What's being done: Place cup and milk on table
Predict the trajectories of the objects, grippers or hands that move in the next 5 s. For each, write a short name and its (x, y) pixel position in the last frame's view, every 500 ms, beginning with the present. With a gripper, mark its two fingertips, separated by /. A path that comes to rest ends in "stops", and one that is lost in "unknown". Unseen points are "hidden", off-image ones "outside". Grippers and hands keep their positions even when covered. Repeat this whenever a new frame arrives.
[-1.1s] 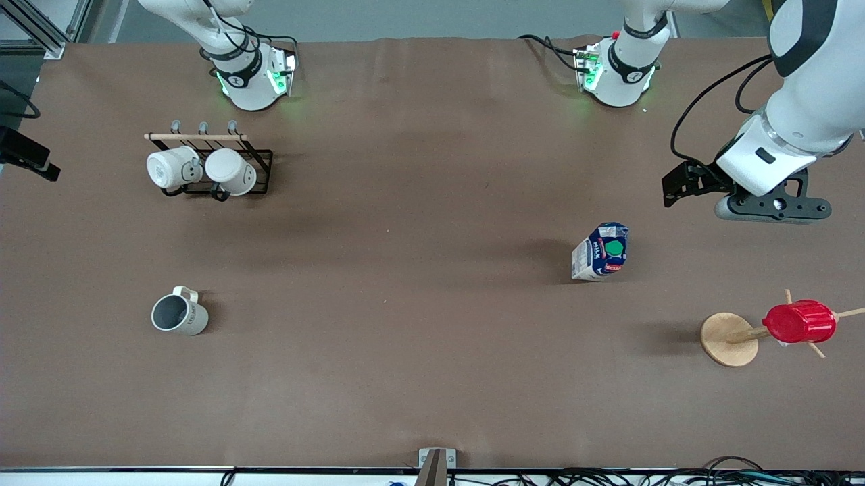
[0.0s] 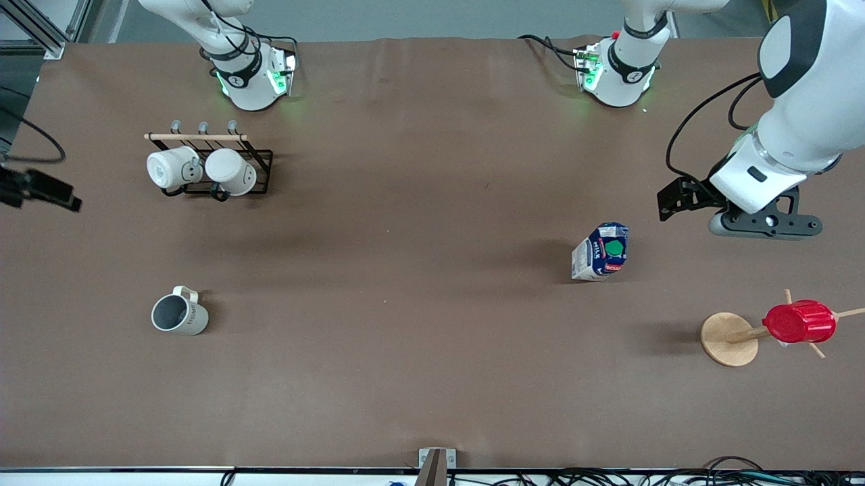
grey-white mug: (180, 312) (180, 312) (180, 312) (180, 312) (182, 312) (223, 306) (312, 288) (411, 265) (440, 254) stops
blue and white milk carton: (600, 252) (600, 252) (600, 252) (600, 252) (600, 252) (600, 252) (600, 252) (598, 253) (587, 259) (570, 270) (554, 282)
robot's left gripper: (663, 218)/(714, 221) (647, 242)/(696, 246) (612, 271)/(657, 276) (608, 273)/(651, 278) (599, 268)/(641, 272) (592, 261)/(633, 265) (589, 255)/(630, 258) (595, 250)/(620, 253) (603, 251)/(611, 252) (609, 260)/(615, 261) (590, 277)/(595, 277)
robot's right gripper: (25, 204)/(78, 207) (100, 281)/(144, 283) (134, 309)/(173, 307) (140, 315)/(175, 314) (161, 317)/(166, 317) (172, 312)/(174, 312) (296, 288)/(298, 288) (403, 260)/(405, 261) (426, 251)/(428, 251) (427, 250)/(429, 251) (400, 253)/(422, 258)

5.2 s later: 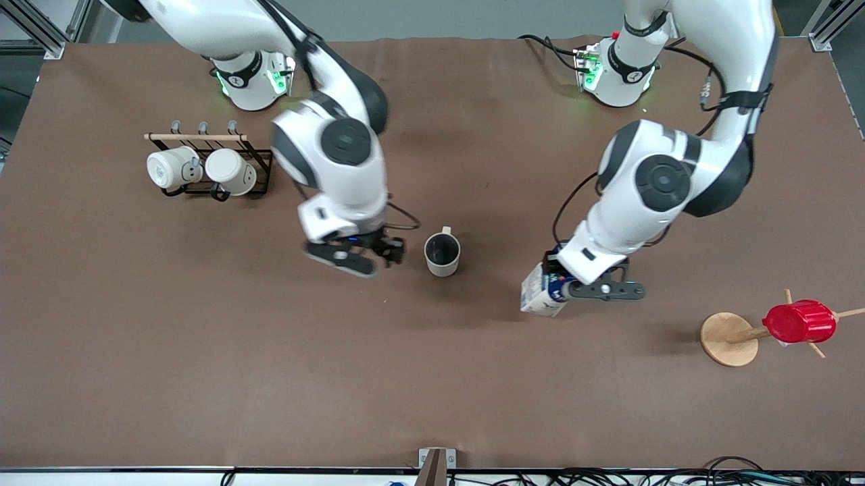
blue and white milk carton: (547, 286) (500, 276) (482, 269) (480, 265) hidden hidden (481, 252) stops
robot's left gripper: (563, 276)/(568, 277) (505, 265)/(509, 265) (493, 260)/(497, 260) (485, 253)/(489, 253) (489, 251)/(493, 251) (486, 248)/(496, 248) (475, 251)/(514, 251) (524, 261)/(569, 257) (628, 242)/(677, 240) (666, 212)/(716, 212) (695, 201)/(748, 206)
robot's right gripper: (353, 250)/(387, 262) (166, 243)/(213, 266) (43, 206)/(99, 222) (5, 190)/(61, 197) (17, 188)/(72, 194) stops

